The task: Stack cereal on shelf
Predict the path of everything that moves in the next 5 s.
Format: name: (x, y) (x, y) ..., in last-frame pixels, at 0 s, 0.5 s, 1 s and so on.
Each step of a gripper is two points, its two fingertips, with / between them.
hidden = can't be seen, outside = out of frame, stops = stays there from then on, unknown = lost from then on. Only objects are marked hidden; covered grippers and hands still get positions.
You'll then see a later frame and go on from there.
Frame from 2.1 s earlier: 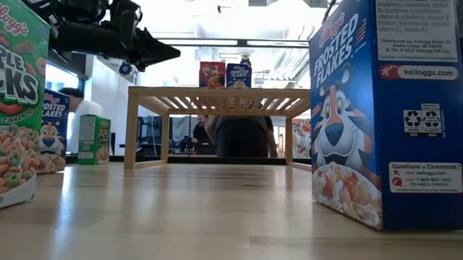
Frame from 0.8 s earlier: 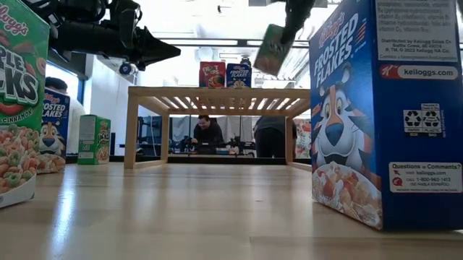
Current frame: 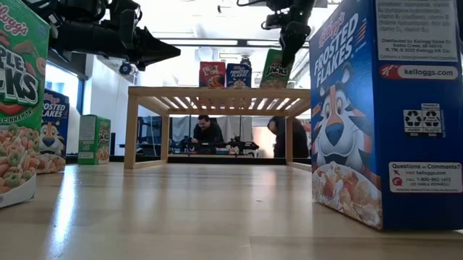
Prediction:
green Apple Jacks cereal box: (276, 70) (274, 74) (274, 78) (275, 80) (274, 81) (272, 82) stops
robot's right gripper: (282, 75)/(281, 76) (279, 79)/(278, 78) (276, 78)/(276, 77) (272, 56)/(272, 55) (302, 67)/(302, 67) (293, 98)/(294, 98) (287, 107)/(287, 107) (288, 82)/(288, 82) (286, 91)/(286, 91) (279, 83)/(279, 83) (276, 65)/(276, 65)

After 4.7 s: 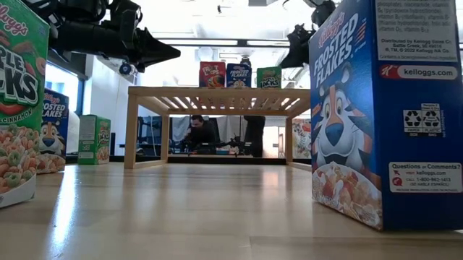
robot's right gripper: (277, 73)/(277, 73) (277, 64)/(277, 64) (271, 70)/(271, 70) (266, 82)/(266, 82) (264, 80)/(264, 80) (270, 63)/(270, 63) (279, 68)/(284, 74) (274, 71)/(280, 75) (270, 78)/(275, 82) (270, 77)/(273, 81) (276, 74)/(276, 78)

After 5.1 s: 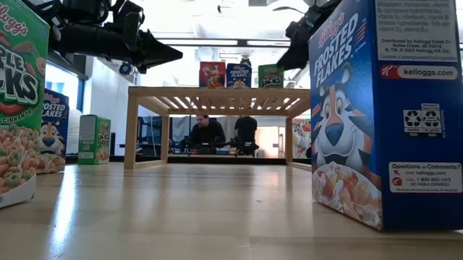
blue Frosted Flakes cereal box: (46, 131) (46, 131) (46, 131) (46, 131) (46, 131) (46, 131) (46, 131) (46, 131) (46, 131) (48, 131) (55, 126)
robot's left gripper: (183, 55)/(183, 55) (183, 55)/(183, 55) (183, 55)/(183, 55) (183, 55)/(183, 55) (188, 47)/(188, 47) (173, 47)/(173, 47) (104, 54)/(108, 48) (43, 73)/(69, 67) (26, 84)/(54, 84) (24, 102)/(52, 102) (35, 102)/(47, 101)
robot's right gripper: (277, 72)/(277, 77) (279, 73)/(278, 77) (276, 71)/(276, 74) (292, 42)/(292, 43) (305, 33)/(305, 33) (312, 38)/(312, 38) (314, 30)/(314, 30) stops

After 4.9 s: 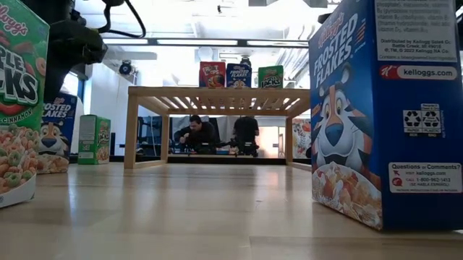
blue Frosted Flakes cereal box: (51, 131) (70, 106) (126, 83) (180, 67) (205, 54) (211, 48) (214, 46) (215, 42) (216, 36) (216, 30) (219, 21)
robot's left gripper: (33, 102)/(48, 101) (60, 82)/(66, 78) (118, 61)/(119, 52) (171, 48)/(170, 39) (191, 35)/(190, 25) (194, 32)/(193, 22) (196, 31)/(195, 21) (199, 29)/(198, 18) (199, 28)/(199, 17) (194, 7)/outside outside
robot's right gripper: (315, 29)/(315, 29) (315, 29)/(315, 29) (313, 21)/(311, 22) (289, 5)/(273, 26) (234, 15)/(228, 39) (220, 25)/(214, 51) (223, 13)/(214, 42) (213, 23)/(207, 45) (212, 28)/(207, 42) (212, 13)/(207, 27) (211, 11)/(206, 24)

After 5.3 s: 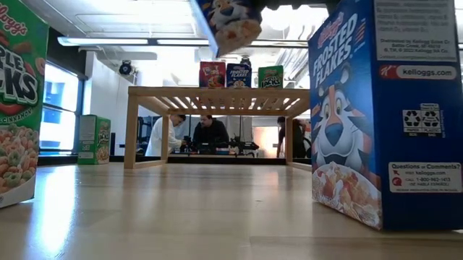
blue Frosted Flakes cereal box: (224, 14) (237, 49) (234, 68) (239, 72) stops
robot's left gripper: outside outside outside outside outside outside (170, 0)/(170, 0) (175, 13)/(175, 13) (177, 23)/(177, 23) stops
robot's right gripper: outside/(217, 7) (235, 42)/(236, 46) (232, 65)/(234, 69) (236, 72)/(240, 77) (250, 43)/(254, 48) (257, 81)/(258, 81) (257, 74)/(257, 74) (238, 85)/(238, 85) (241, 85)/(241, 86) (232, 75)/(232, 75) (228, 84)/(228, 84)

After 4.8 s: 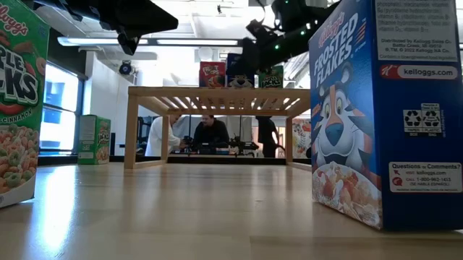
robot's left gripper: (177, 23)/(177, 23) (177, 23)/(177, 23) (177, 24)/(177, 24) (177, 24)/(177, 24) (176, 25)/(176, 25) (184, 8)/(184, 8) (197, 4)/(197, 4) outside (191, 32)/(191, 32) (123, 61)/(124, 60) (108, 85)/(121, 84)
robot's right gripper: (226, 81)/(227, 81) (229, 83)/(229, 83) (238, 83)/(238, 83) (239, 82)/(240, 83) (242, 62)/(242, 63) (251, 44)/(251, 44) (300, 56)/(300, 57) (321, 63)/(321, 77) (309, 46)/(309, 58) (297, 43)/(297, 46) (300, 51)/(299, 53)

